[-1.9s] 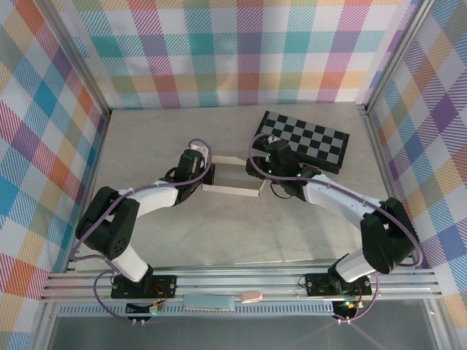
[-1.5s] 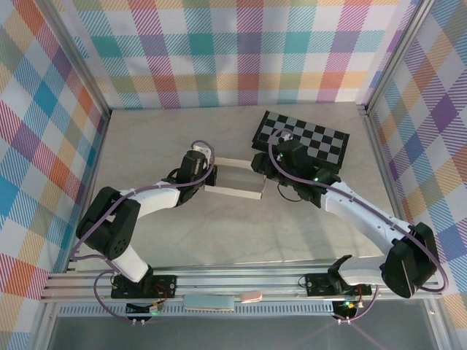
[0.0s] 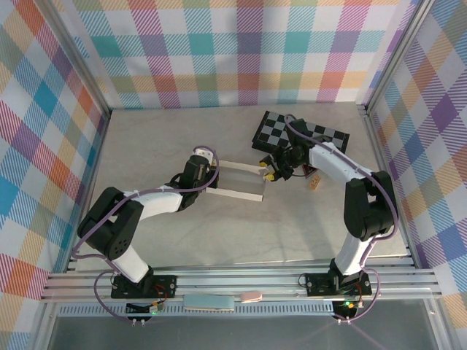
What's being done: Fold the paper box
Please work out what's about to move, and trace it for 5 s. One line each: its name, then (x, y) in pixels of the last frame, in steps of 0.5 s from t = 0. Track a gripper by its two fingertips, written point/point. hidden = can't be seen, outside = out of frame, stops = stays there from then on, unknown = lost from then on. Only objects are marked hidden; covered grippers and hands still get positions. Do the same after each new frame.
robot's left gripper: (213, 168)/(214, 168) (207, 176)/(214, 177) (201, 182)/(214, 183) (192, 169)/(205, 165) (205, 170)/(217, 166) (207, 176)/(214, 174) (208, 179)/(211, 178) (200, 182)/(209, 180) (205, 177)/(214, 175) (205, 180)/(214, 178) (209, 180)/(213, 179)
robot's right gripper: (260, 169)/(264, 176) (257, 176)/(261, 181) (257, 180)/(261, 184) (259, 182)/(262, 186) (257, 179)/(261, 183) (257, 182)/(260, 184) (259, 183)/(260, 185) (261, 184)/(262, 185) (262, 176)/(267, 179) (260, 180)/(271, 186) (260, 180)/(272, 187)

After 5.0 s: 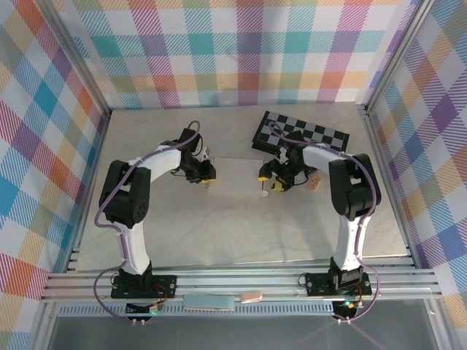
white paper box: (237, 177) (235, 174) (234, 172) (232, 170) (233, 171) (240, 176) (245, 184) (245, 186) (242, 187) (237, 189) (236, 187)
robot's left gripper: (209, 180)/(213, 179) (208, 180)/(209, 179) (207, 179)/(208, 179) (201, 175)/(207, 172) (202, 154)/(210, 155) (216, 177)/(223, 190) (224, 184)/(227, 199) (229, 184)/(232, 196) (231, 184)/(234, 192) (227, 187)/(229, 195) (223, 184)/(226, 193)
robot's right gripper: (260, 180)/(272, 187) (256, 174)/(266, 182) (249, 168)/(256, 176) (248, 165)/(251, 171) (251, 166)/(254, 173) (258, 173)/(261, 179) (259, 177)/(262, 184) (259, 179)/(262, 186) (262, 173)/(269, 189) (281, 162)/(288, 170) (275, 167)/(281, 165)

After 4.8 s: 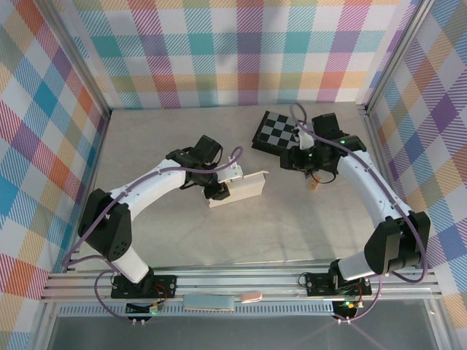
robot's right gripper: (280, 164)/(287, 165) (269, 163)/(275, 160) (266, 167)/(272, 162) (264, 167)/(270, 160) (262, 167)/(267, 162) (263, 164)/(265, 162) (264, 163)/(264, 163) (264, 161)/(264, 161) (264, 161)/(264, 161) (264, 165)/(264, 165) (264, 167)/(264, 167)

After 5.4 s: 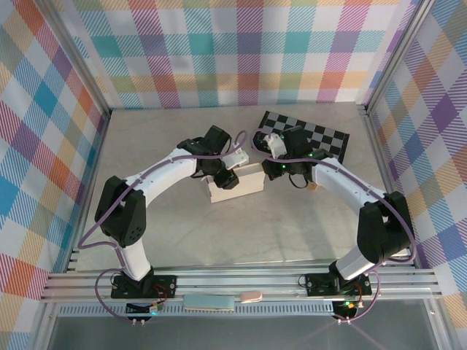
robot's left gripper: (230, 175)/(235, 183) (244, 172)/(248, 179) (244, 174)/(247, 180) (243, 173)/(246, 179) (243, 173)/(246, 179) (243, 173)/(246, 179) (243, 173)/(246, 179) stops
robot's right gripper: (263, 167)/(263, 167) (260, 169)/(260, 169) (259, 170)/(260, 170) (260, 170)/(266, 171) (260, 150)/(265, 154) (254, 159)/(259, 162) (256, 163)/(261, 166) stops

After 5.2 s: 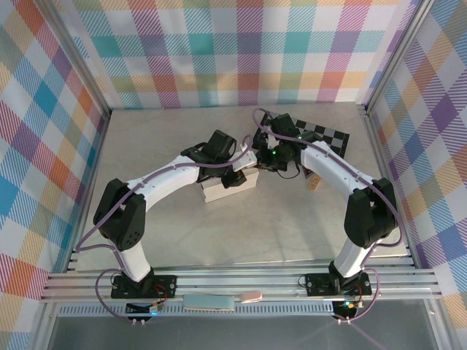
robot's right gripper: (255, 167)/(258, 167) (255, 165)/(260, 168) (257, 170)/(260, 172) (256, 161)/(263, 168) (255, 154)/(259, 160) (255, 159)/(259, 165) (255, 157)/(259, 163) (253, 158)/(257, 163) (254, 159)/(256, 163) (255, 161)/(257, 163) (256, 164)/(257, 164)

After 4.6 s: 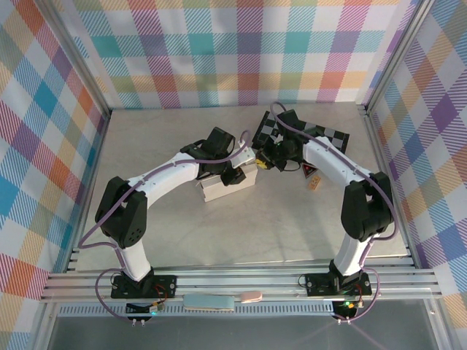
robot's right gripper: (256, 162)/(257, 164) (256, 164)/(257, 164) (257, 165)/(260, 167) (252, 157)/(262, 166) (244, 149)/(253, 165) (241, 155)/(250, 171) (239, 158)/(249, 174) (239, 159)/(248, 173) (240, 163)/(248, 175) (243, 167)/(249, 176) (240, 168)/(245, 175)

